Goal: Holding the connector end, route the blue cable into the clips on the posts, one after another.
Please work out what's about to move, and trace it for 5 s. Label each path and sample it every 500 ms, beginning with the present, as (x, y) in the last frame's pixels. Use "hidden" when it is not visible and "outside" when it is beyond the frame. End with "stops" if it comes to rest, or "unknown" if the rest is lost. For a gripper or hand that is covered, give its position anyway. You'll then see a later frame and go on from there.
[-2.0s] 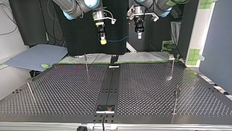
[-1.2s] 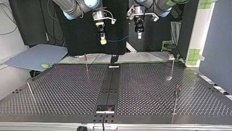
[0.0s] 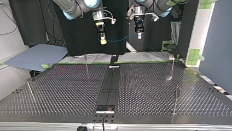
robot's right gripper: (104, 42) (104, 42) (104, 42) (104, 42) (104, 42) (104, 42) (104, 42) (104, 41) (104, 41) (104, 40) (104, 35)

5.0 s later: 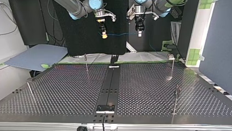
blue cable: (132, 34) (132, 38) (133, 41) (136, 46) (140, 53) (145, 58) (150, 62) (156, 66) (161, 71) (166, 76) (170, 80)
robot's left gripper: (140, 36) (140, 37) (145, 41) (146, 48) (152, 55) (162, 61) (172, 60) (172, 69) (181, 71) (188, 78) (190, 88)
robot's right gripper: (104, 35) (102, 37) (104, 43) (107, 49) (105, 59) (110, 63) (116, 69) (123, 71) (130, 72) (137, 76) (139, 79)

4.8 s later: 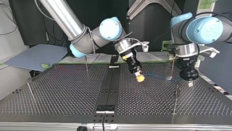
blue cable: (170, 79) (169, 82) (170, 84) (171, 85) (171, 85) (171, 85) (172, 89) (171, 91) (169, 92) stops
robot's left gripper: (191, 85) (191, 89) (192, 91) (193, 94) (192, 95) (195, 101) (195, 102) (195, 103) (196, 107) (194, 107) (193, 107)
robot's right gripper: (140, 77) (136, 80) (138, 81) (139, 82) (139, 83) (136, 86) (135, 89) (134, 93) (128, 96) stops

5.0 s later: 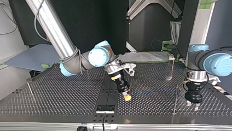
robot's left gripper: (193, 107) (195, 102) (190, 89) (185, 80) (188, 79) (181, 79) (178, 79) (179, 79) (179, 79) (178, 79) (169, 80)

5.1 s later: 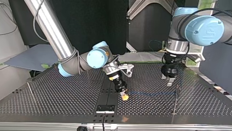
robot's left gripper: (167, 81) (165, 91) (161, 92) (158, 98) (160, 99) (161, 100) (163, 100) (163, 100) (166, 99) (164, 100) (160, 98)

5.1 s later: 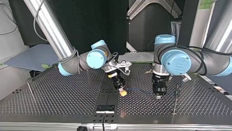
blue cable: (167, 94) (162, 90) (159, 88) (157, 85) (156, 82) (155, 81) (154, 80) (152, 79) (150, 78) (148, 76) (147, 74)
robot's left gripper: (159, 98) (149, 90) (141, 85) (136, 83) (135, 77) (132, 72) (131, 69) (126, 65) (121, 60) (117, 57) (114, 54)
robot's right gripper: (124, 91) (115, 86) (114, 80) (111, 73) (108, 70) (106, 66) (105, 61) (103, 56) (101, 53) (98, 51) (95, 50)

